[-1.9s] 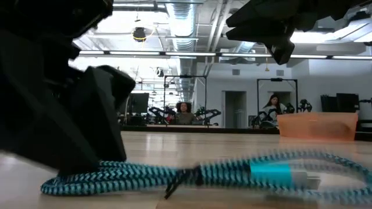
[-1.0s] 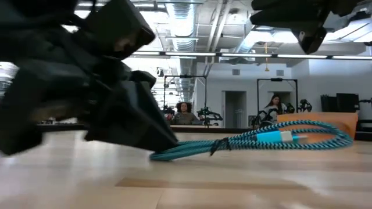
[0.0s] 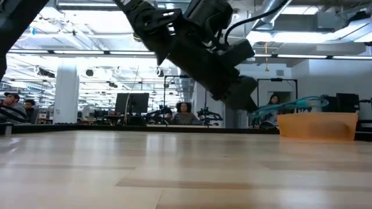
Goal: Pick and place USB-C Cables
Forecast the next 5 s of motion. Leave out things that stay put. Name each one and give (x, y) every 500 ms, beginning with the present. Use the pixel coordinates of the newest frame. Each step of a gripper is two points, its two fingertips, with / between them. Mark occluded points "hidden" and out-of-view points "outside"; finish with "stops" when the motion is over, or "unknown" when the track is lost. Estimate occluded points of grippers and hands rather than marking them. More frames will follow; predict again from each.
teal braided cable: (289, 107) (288, 86) (296, 100) (314, 99) (294, 103) hidden hidden hidden hidden hidden hidden
robot's left gripper: (256, 111)/(256, 111) (257, 85)/(257, 85) (275, 89)/(275, 89) (291, 84)/(291, 84) (293, 81)/(289, 89) (271, 75)/(270, 87) (266, 78)/(269, 88) (247, 102)/(248, 104) (254, 104)/(254, 104) (226, 83)/(226, 83) (161, 101)/(161, 101)
robot's right gripper: outside outside outside outside/(300, 1) outside/(300, 2) (297, 1)/(297, 4) (294, 5)/(295, 7) outside/(299, 2) outside/(302, 0) outside (283, 8)/(286, 12)

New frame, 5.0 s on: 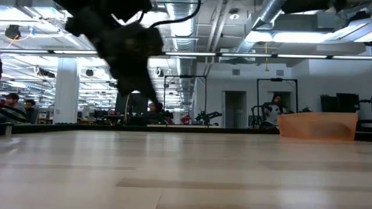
thin black bundled cable: hidden hidden hidden hidden hidden (82, 95) (135, 48) hidden hidden hidden (217, 16)
robot's left gripper: (161, 101)/(161, 101) (23, 94)/(23, 94) outside outside (25, 127)/(23, 127) (119, 79)/(119, 79) (165, 8)/(165, 8) outside outside outside outside
robot's right gripper: (283, 8)/(286, 12) (256, 6)/(260, 11) outside/(249, 1) (242, 1)/(245, 9) (232, 7)/(235, 15) (223, 10)/(227, 20) (213, 28)/(218, 43) outside outside/(204, 3) (195, 9)/(196, 15) (215, 28)/(215, 28)

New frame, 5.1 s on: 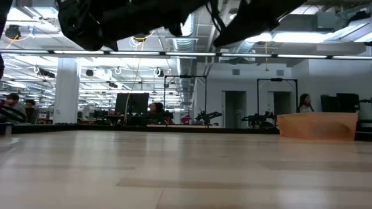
thin black bundled cable: (217, 16) (253, 50) (295, 77) (302, 97) hidden hidden hidden hidden hidden hidden hidden
robot's left gripper: outside (216, 49)/(222, 43) (215, 52)/(222, 45) (215, 53)/(222, 47) (215, 55)/(221, 49) (215, 55)/(221, 50) (217, 55)/(222, 52) (221, 49)/(225, 44) (223, 48)/(226, 42) (218, 58)/(221, 52) (218, 59)/(220, 54)
robot's right gripper: (219, 40)/(219, 40) (259, 71)/(260, 71) (301, 92)/(302, 92) (310, 109)/(312, 108) (310, 116)/(316, 113) (300, 106)/(308, 105) (301, 97)/(307, 100) (326, 76)/(329, 85) outside outside outside

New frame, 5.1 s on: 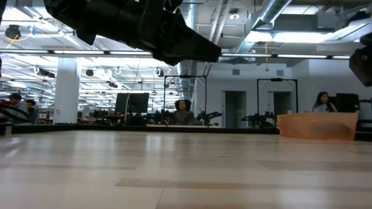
black cable with red strap: hidden hidden (328, 62) (254, 24) (245, 19) (237, 15) (231, 18) (228, 30) (248, 42) (281, 57) (304, 68)
robot's left gripper: (217, 60)/(220, 55) (217, 60)/(220, 55) (220, 55)/(220, 46) (224, 42)/(222, 32) (226, 33)/(223, 21) (224, 30)/(224, 29) (225, 38)/(225, 38) (223, 48)/(223, 48) (224, 55)/(224, 55) (273, 68)/(273, 68) (301, 67)/(301, 67)
robot's right gripper: outside outside (314, 38)/(314, 38) outside outside outside outside outside (291, 17)/(296, 24) outside/(308, 7) outside

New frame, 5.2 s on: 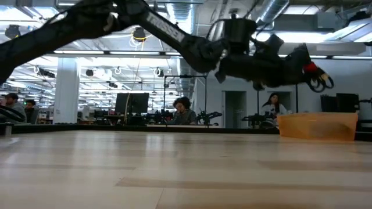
black cable with red strap: (313, 72) (309, 85) (299, 118) (271, 131) (268, 132) (266, 133) (260, 132) (259, 131) (259, 131) (259, 131) (263, 131)
robot's left gripper: (310, 76)/(310, 76) (299, 83)/(302, 83) (294, 92)/(305, 89) (296, 95)/(309, 96) (273, 116)/(287, 116) (274, 127)/(287, 127) (265, 122)/(273, 126) (252, 120)/(259, 125) (246, 130)/(256, 133) (247, 131)/(252, 133) (251, 131)/(253, 132)

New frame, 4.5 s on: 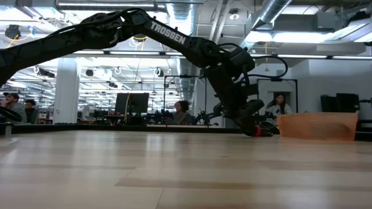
black cable with red strap: (259, 131) (263, 131) (284, 122) (312, 104) (312, 69) (308, 84) (308, 116) stops
robot's left gripper: (247, 131)/(252, 133) (251, 131)/(253, 132) (260, 132)/(262, 133) (293, 111)/(294, 112) (306, 70)/(308, 69) (304, 86)/(307, 84) (303, 94)/(313, 89) (309, 64)/(312, 61) (340, 44)/(340, 44) (326, 75)/(326, 75) outside

